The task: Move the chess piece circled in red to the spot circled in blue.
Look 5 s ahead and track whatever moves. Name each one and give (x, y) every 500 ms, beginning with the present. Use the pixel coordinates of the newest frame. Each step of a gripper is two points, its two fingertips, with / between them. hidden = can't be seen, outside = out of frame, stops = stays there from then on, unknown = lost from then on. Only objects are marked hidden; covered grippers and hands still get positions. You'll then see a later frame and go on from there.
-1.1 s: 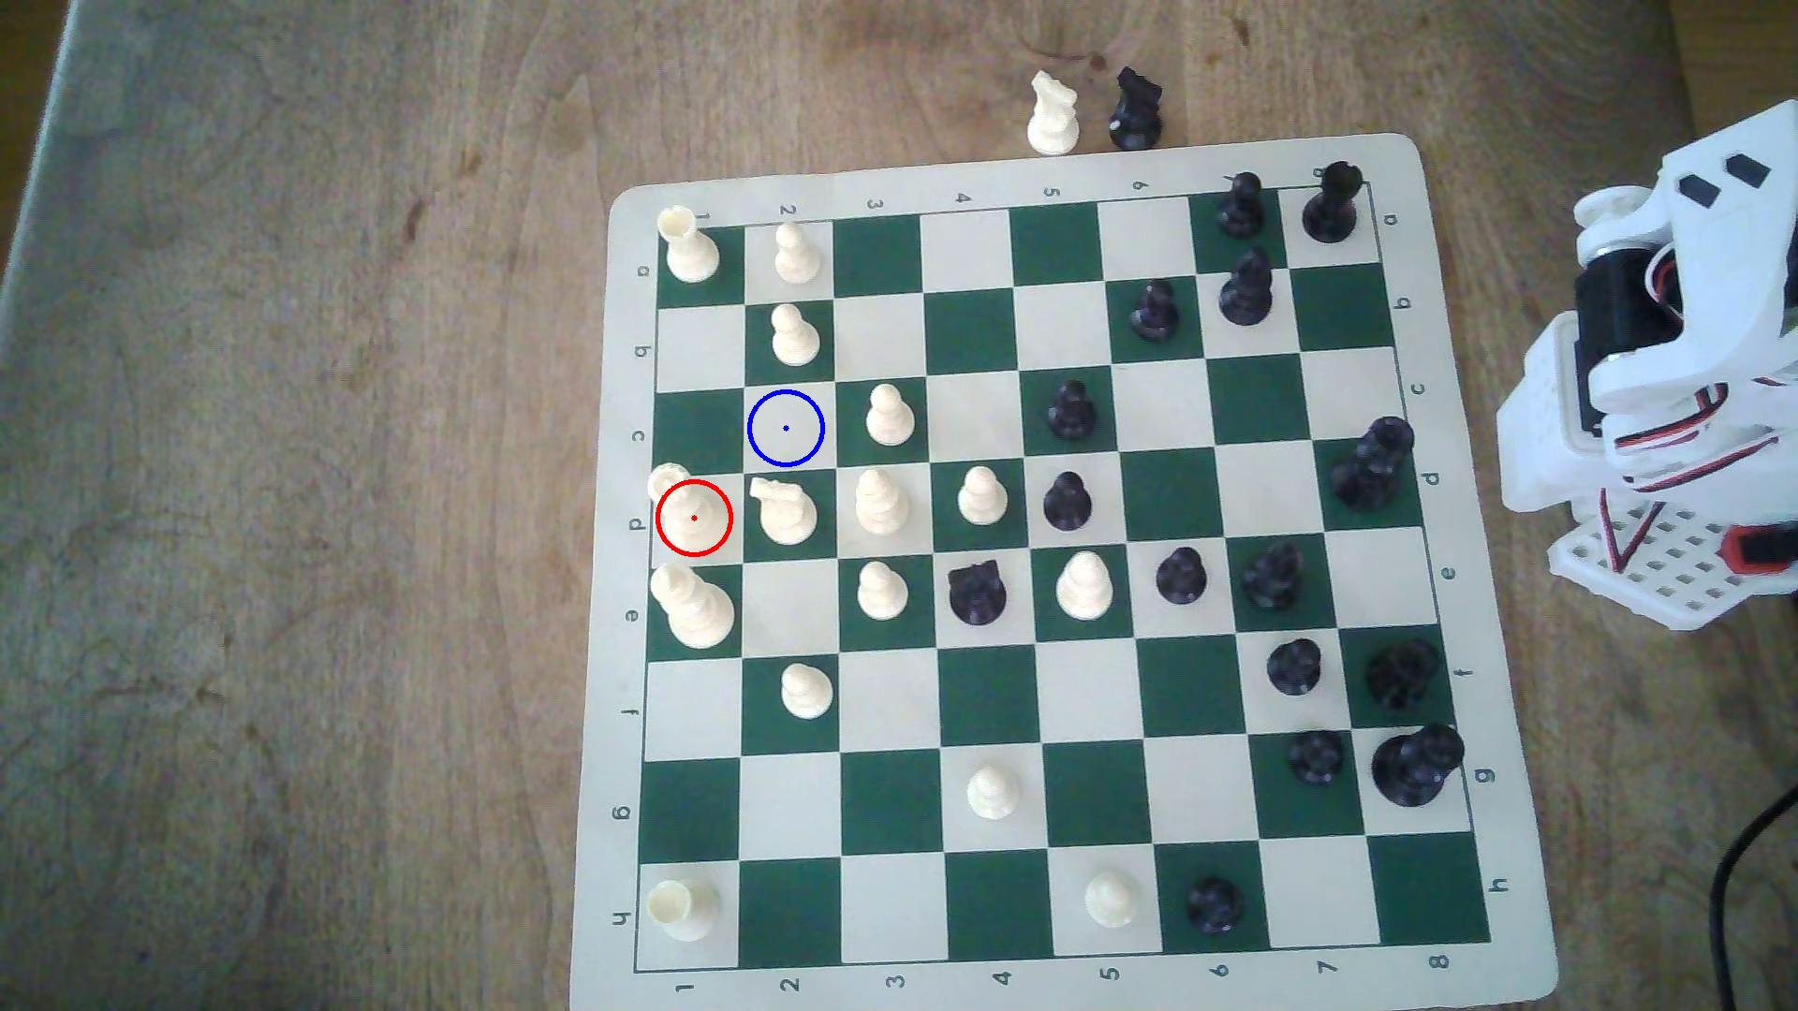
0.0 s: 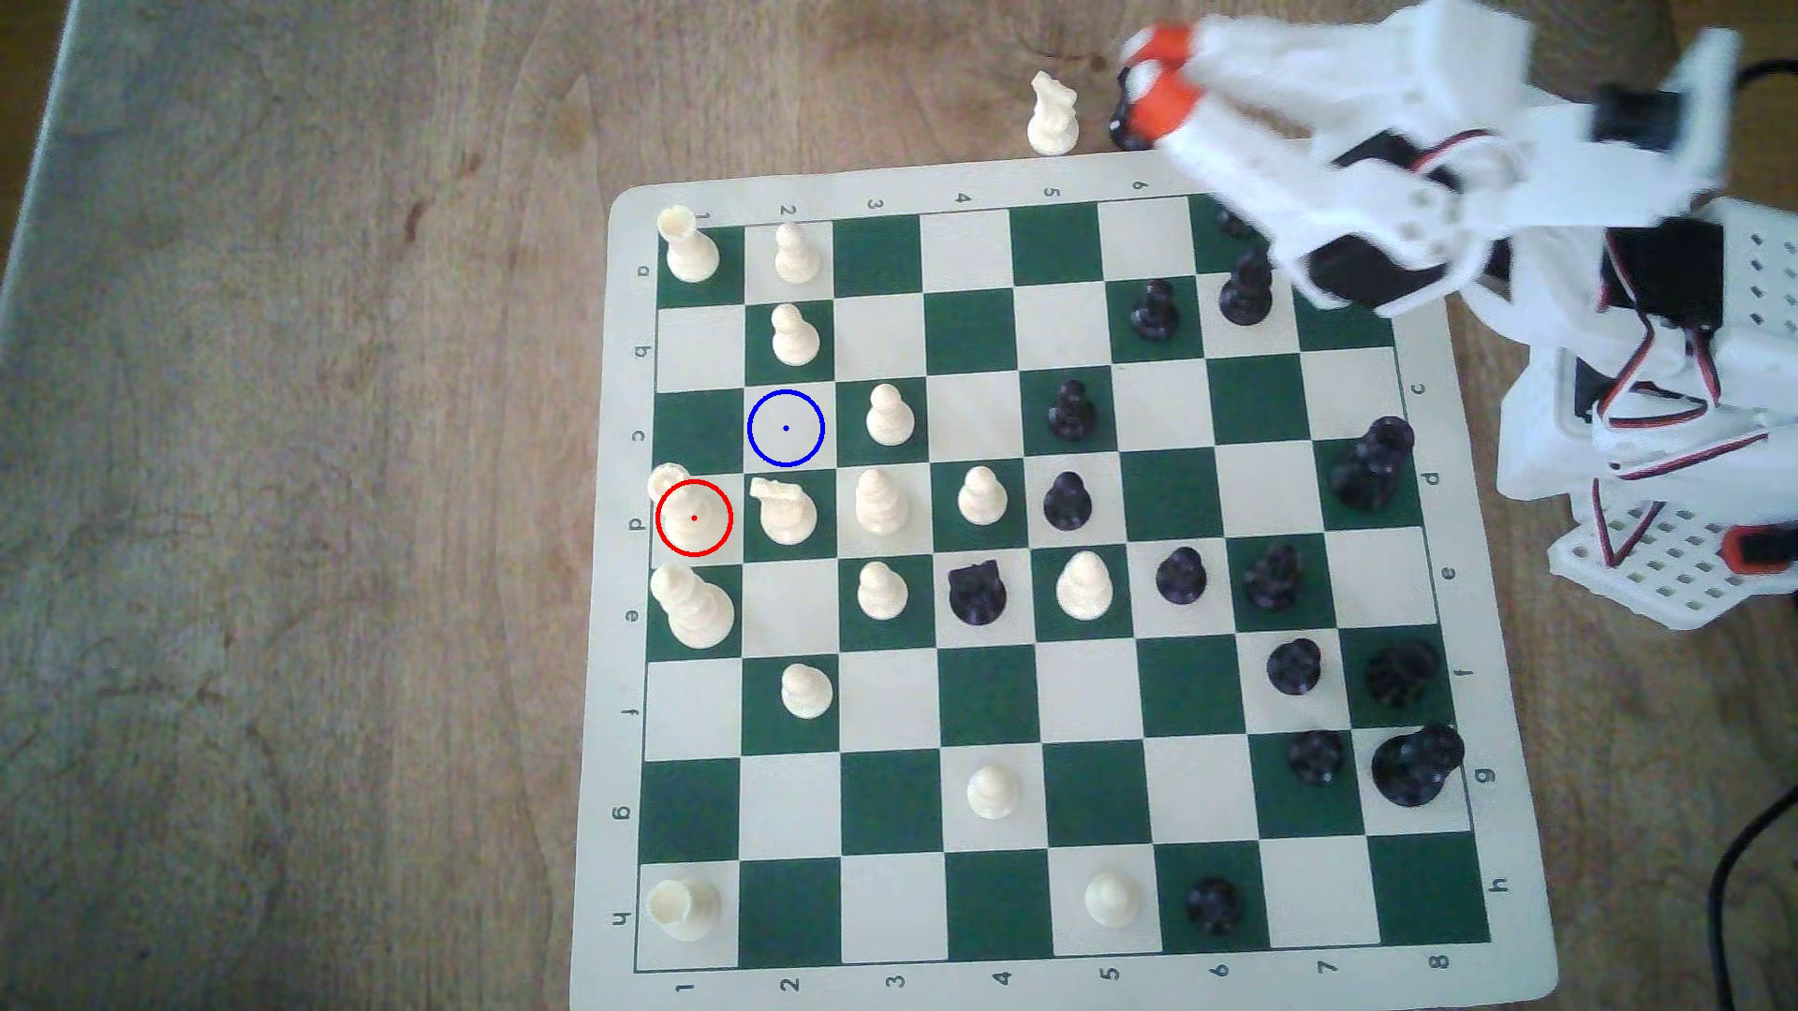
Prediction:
white chess queen: (685, 508) (685, 508) (685, 508) (685, 508) (685, 508) (685, 508) (685, 508) (685, 508) (685, 506) (694, 469) (723, 422)
gripper: (1118, 55)/(1116, 59) (931, 285)/(931, 285) (808, 380)/(808, 380) (692, 395)/(686, 425) (651, 436)/(640, 474) (638, 459)/(629, 496) (652, 457)/(643, 494) (658, 476)/(650, 512) (659, 476)/(654, 498) (638, 464)/(634, 486) (702, 373)/(699, 396)

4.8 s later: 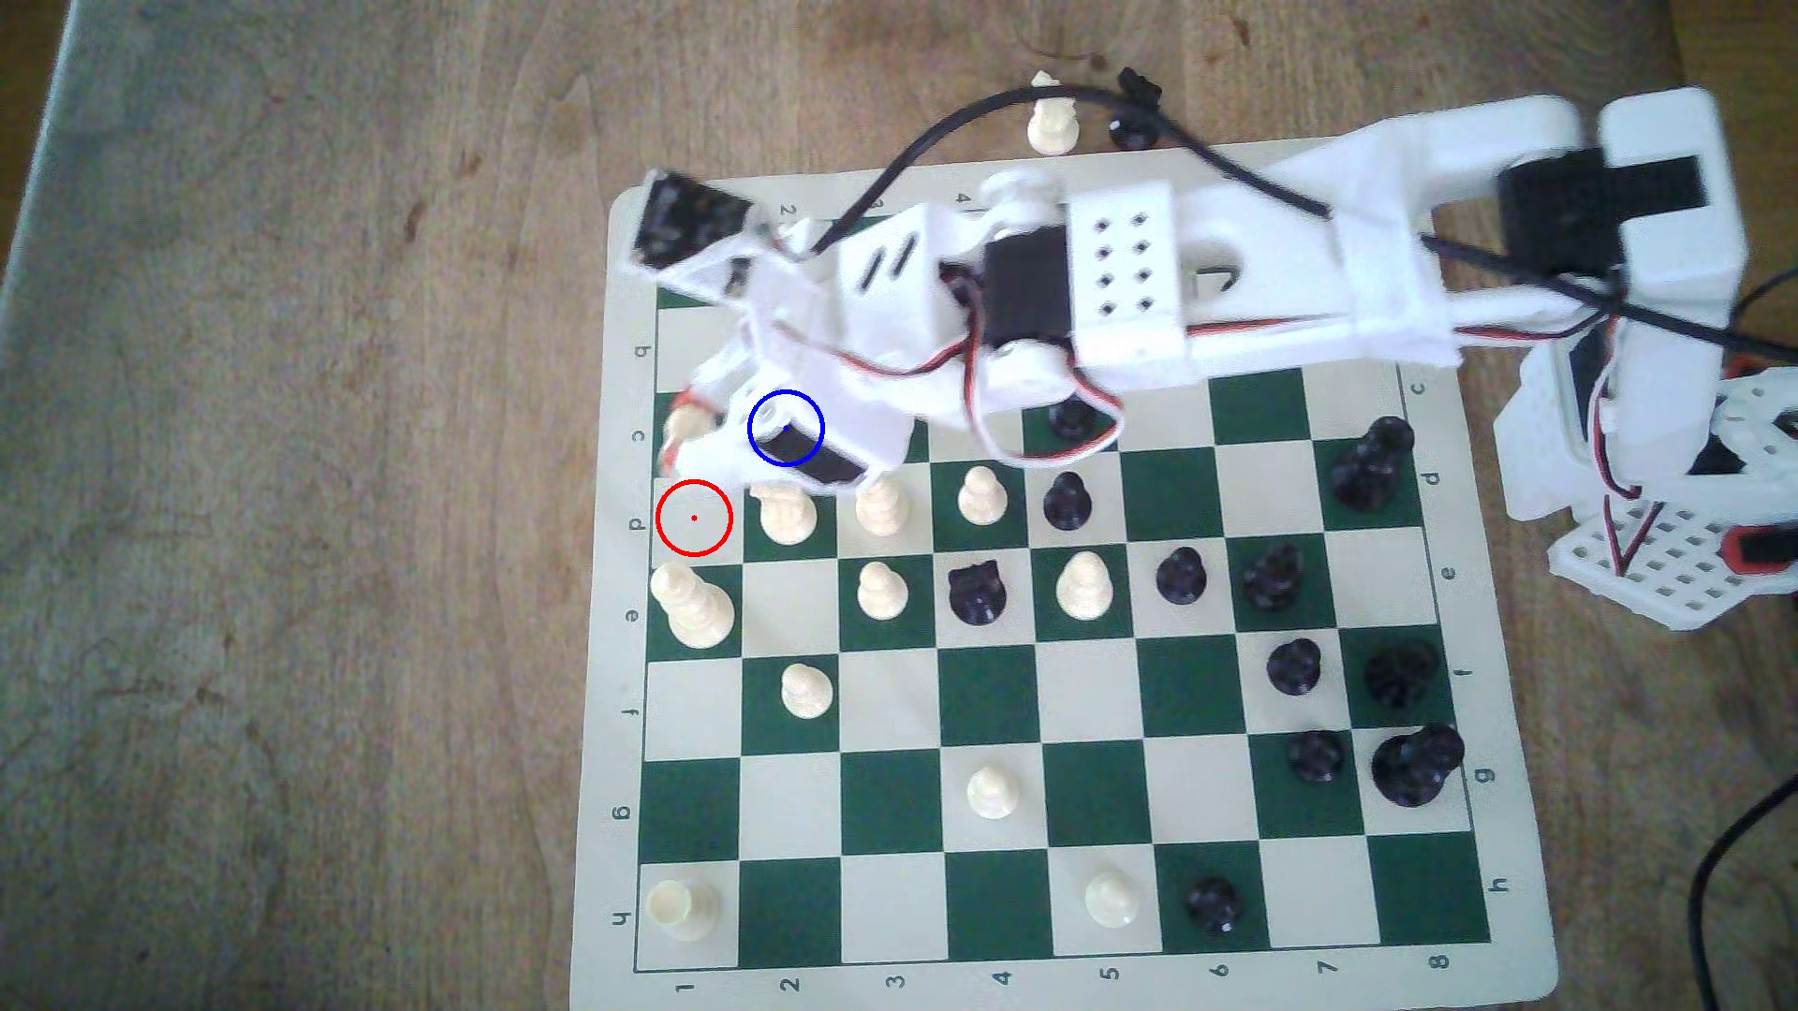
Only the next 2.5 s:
white chess queen: (700, 441) (758, 395) (785, 393) (790, 413) stops
gripper: (666, 424)/(663, 447) (737, 356)/(734, 378) (748, 361)/(744, 384) (757, 389)/(755, 411) (757, 395)/(754, 417) (757, 395)/(753, 432)

